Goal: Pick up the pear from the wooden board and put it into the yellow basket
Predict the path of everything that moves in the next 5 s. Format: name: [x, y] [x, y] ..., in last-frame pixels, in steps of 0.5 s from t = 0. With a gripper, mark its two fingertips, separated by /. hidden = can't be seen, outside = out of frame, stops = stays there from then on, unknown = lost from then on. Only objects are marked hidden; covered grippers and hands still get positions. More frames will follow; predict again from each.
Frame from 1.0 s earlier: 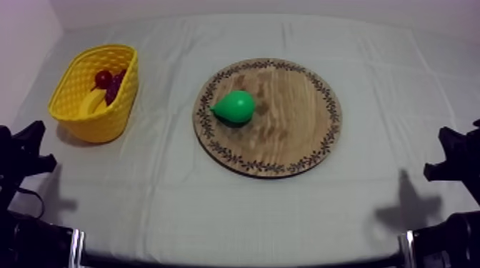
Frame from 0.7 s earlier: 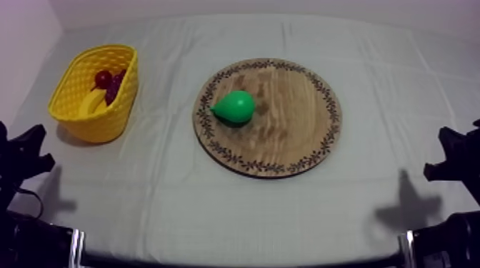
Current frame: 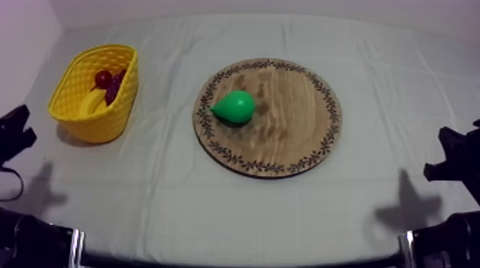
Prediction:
robot's left gripper: [29, 113]/[29, 113] [11, 44]/[11, 44] outside outside outside outside/[214, 31] [182, 29]/[204, 72] [199, 60]/[220, 100] [214, 78]/[232, 116] [221, 91]/[236, 127] [226, 98]/[237, 128]

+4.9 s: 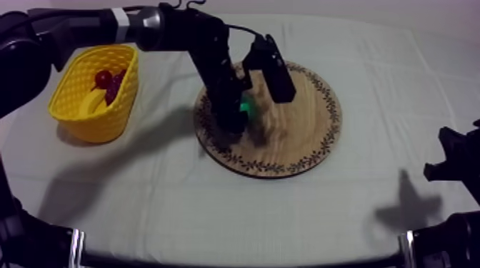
green plastic pear: [235, 109] [233, 98] [195, 52] [157, 56] [118, 60] [88, 66] [87, 77] [87, 83] stops
robot's left gripper: [225, 98]/[237, 129] [225, 91]/[237, 116] [187, 51]/[203, 75] outside [85, 34]/[111, 35] [81, 69]/[106, 71] [79, 67]/[112, 70] [74, 52]/[111, 53] [64, 14]/[71, 13] [26, 30]/[26, 30] [26, 97]/[26, 97]

